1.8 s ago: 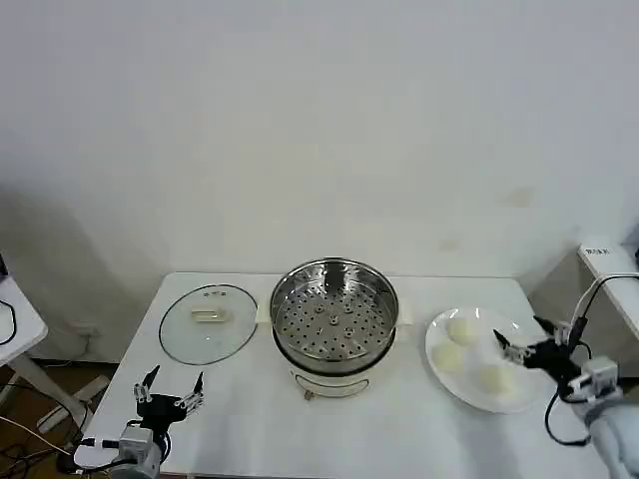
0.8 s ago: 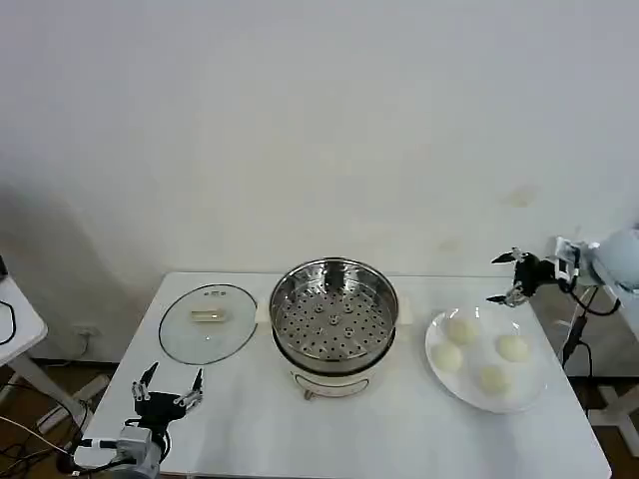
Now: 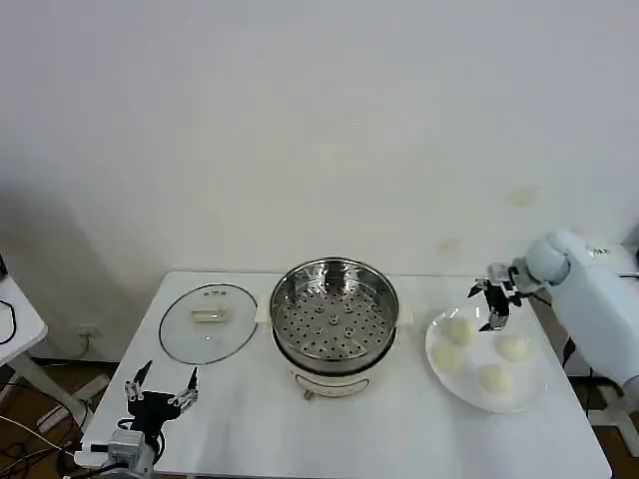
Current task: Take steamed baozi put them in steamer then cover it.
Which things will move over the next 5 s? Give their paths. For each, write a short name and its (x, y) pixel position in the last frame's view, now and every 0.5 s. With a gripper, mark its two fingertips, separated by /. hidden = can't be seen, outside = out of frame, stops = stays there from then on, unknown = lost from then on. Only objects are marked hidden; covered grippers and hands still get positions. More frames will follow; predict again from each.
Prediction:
white baozi: (460, 330) (460, 330) (460, 330) (457, 324) (442, 293) (426, 262) (404, 238) (358, 247) (338, 262) (332, 275) (327, 285)
robot's right gripper: (473, 335)/(464, 307) (469, 342)/(461, 315) (466, 345)/(457, 318) (462, 343)/(457, 326) (464, 326)/(460, 310) (439, 267)/(433, 248) (389, 249)/(377, 229) (360, 260)/(340, 248) (349, 270)/(327, 265) (343, 284)/(322, 281) (338, 294)/(316, 291)

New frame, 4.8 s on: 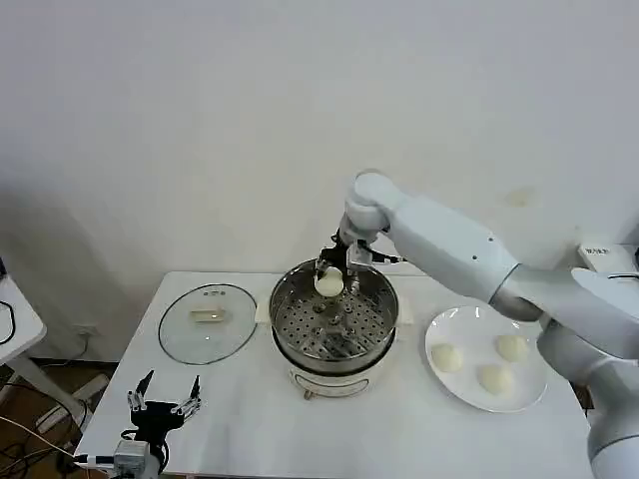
robot's right gripper: (339, 291)/(318, 287) (343, 296)/(313, 290) (344, 290)/(314, 283) (356, 271)/(326, 256) (409, 264)/(389, 233) (470, 283)/(462, 249) (475, 328)/(469, 296) (459, 354)/(452, 324) (454, 366)/(446, 337) (453, 369)/(445, 340) (450, 374)/(442, 345)

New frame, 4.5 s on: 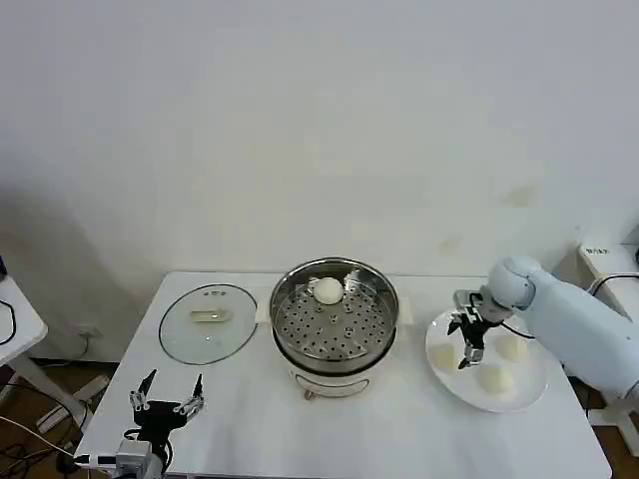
white baozi: (446, 356) (446, 356) (446, 356) (446, 355) (451, 315) (420, 286) (365, 264) (321, 288) (309, 306) (302, 311) (299, 314)
robot's left gripper: (162, 364)/(201, 368) (162, 364)/(202, 368) (163, 365)/(202, 369) (164, 364)/(203, 368) (166, 356)/(205, 360) (160, 354)/(200, 358) (155, 346)/(196, 349) stops
robot's right gripper: (453, 369)/(445, 340) (450, 374)/(442, 345) (447, 372)/(440, 346) (448, 366)/(443, 347) (455, 321)/(451, 301) (412, 277)/(408, 256) (352, 284)/(346, 263) (318, 309)/(311, 289) (306, 322)/(300, 303) (301, 326)/(294, 307) (300, 330)/(291, 308)

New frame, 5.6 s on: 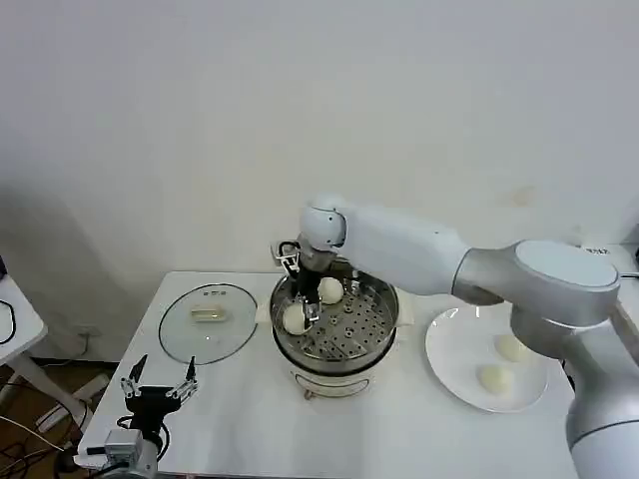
white baozi: (494, 378) (494, 378) (494, 378) (494, 378) (494, 378) (494, 378) (494, 378) (494, 378) (494, 378) (493, 372) (485, 339)
robot's left gripper: (152, 349)/(193, 350) (156, 348)/(197, 350) (163, 350)/(203, 352) (165, 353)/(206, 356) (166, 356)/(207, 359) (166, 360)/(206, 362) stops
robot's right gripper: (301, 329)/(290, 301) (332, 313)/(319, 283) (409, 308)/(395, 276) (467, 342)/(451, 310) (487, 371)/(470, 339) (494, 379)/(479, 349) (499, 389)/(484, 359) (502, 395)/(487, 366) (501, 397)/(486, 367) (498, 392)/(489, 373) (501, 376)/(491, 357)

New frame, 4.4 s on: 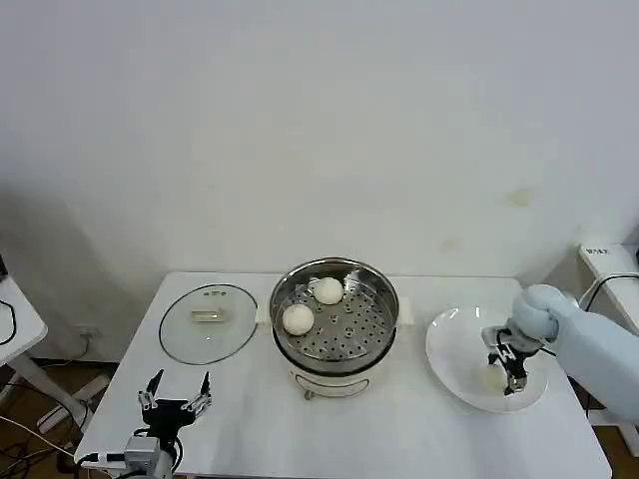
white baozi: (494, 378) (487, 345) (479, 312) (422, 292) (379, 289) (349, 309) (329, 335) (327, 345) (332, 347) stops
robot's right gripper: (499, 393)/(488, 373) (501, 383)/(491, 364) (473, 318)/(464, 299) (420, 297)/(405, 278) (384, 297)/(363, 285) (355, 320)/(332, 314) (339, 342)/(316, 339) (339, 352)/(315, 350) (346, 354)/(322, 353) (350, 347)/(316, 343) (360, 296)/(327, 283)

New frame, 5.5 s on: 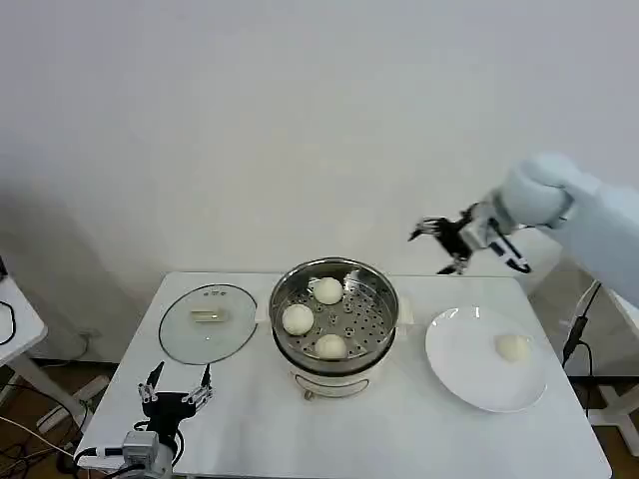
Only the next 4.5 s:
white baozi: (512, 347) (512, 347) (512, 347) (512, 347) (512, 347) (512, 347) (512, 347) (505, 341) (474, 310) (443, 279)
robot's right gripper: (441, 277)/(420, 248) (499, 310)/(489, 278) (519, 352)/(511, 321) (523, 360)/(515, 330) (518, 360)/(510, 331) (516, 362)/(508, 334) (517, 366)/(509, 340) (516, 362)/(510, 342) (505, 336)/(501, 316) (443, 290)/(441, 268)

